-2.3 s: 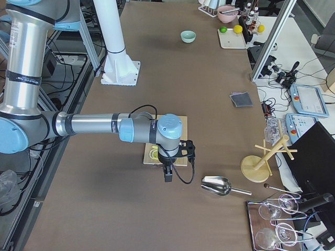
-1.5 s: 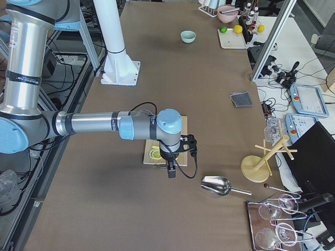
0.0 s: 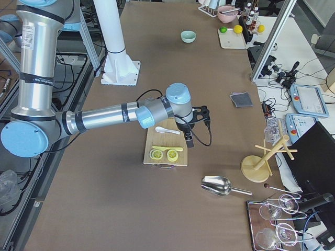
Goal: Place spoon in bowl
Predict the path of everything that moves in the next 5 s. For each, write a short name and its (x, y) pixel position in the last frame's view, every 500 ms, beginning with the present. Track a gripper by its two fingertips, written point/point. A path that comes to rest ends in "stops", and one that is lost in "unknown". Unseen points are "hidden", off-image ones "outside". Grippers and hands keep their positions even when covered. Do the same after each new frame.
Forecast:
pale green bowl: (188, 37) (188, 37) (190, 37) (191, 39) (193, 40) (190, 54) (184, 66) (182, 70) stops
robot's left gripper: outside/(197, 3) (195, 19)/(192, 22) (192, 29)/(189, 32) (190, 32)/(190, 33) (194, 36)/(194, 36) (192, 50)/(192, 50) (184, 63)/(184, 63) (182, 64)/(182, 65) (191, 44)/(189, 48) (198, 14)/(195, 18) (198, 9)/(195, 13)
robot's right gripper: (188, 130)/(191, 146) (188, 124)/(188, 138) (186, 123)/(187, 137) (186, 123)/(187, 137) (186, 123)/(187, 136) (187, 122)/(187, 136) (187, 122)/(188, 136) (187, 122)/(188, 136) (186, 118)/(185, 131) (178, 115)/(176, 128) (173, 123)/(171, 134)

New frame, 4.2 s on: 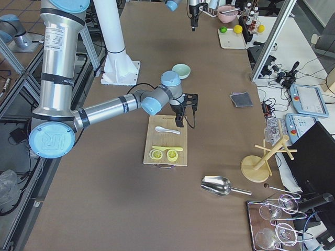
white spoon: (167, 130) (167, 130) (167, 130) (167, 130) (169, 124) (174, 111) (178, 97) (181, 83) (184, 74) (184, 74) hidden
robot's left gripper: (196, 28)/(193, 32) (199, 10)/(195, 14) (198, 9)/(195, 13) (198, 10)/(195, 13) (198, 10)/(195, 13) (198, 10)/(195, 13) (198, 10)/(195, 14) (198, 10)/(195, 14) (198, 10)/(195, 14) (198, 10)/(195, 14) (198, 5)/(195, 9)
robot's right gripper: (183, 114)/(182, 127) (174, 119)/(172, 131) (174, 125)/(171, 135) (173, 129)/(171, 134) (172, 129)/(172, 131) (182, 107)/(181, 109) (186, 82)/(185, 83) (187, 70)/(185, 71) (189, 67)/(184, 71) (194, 64)/(188, 72) (198, 76)/(195, 85)

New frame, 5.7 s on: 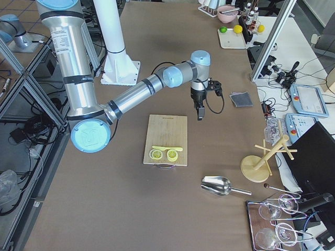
robot's right gripper: (196, 109)/(199, 120) (180, 137)/(183, 154) (170, 148)/(170, 166) (168, 153)/(167, 172) (168, 153)/(167, 171) (168, 153)/(167, 171) (168, 153)/(167, 171) stops

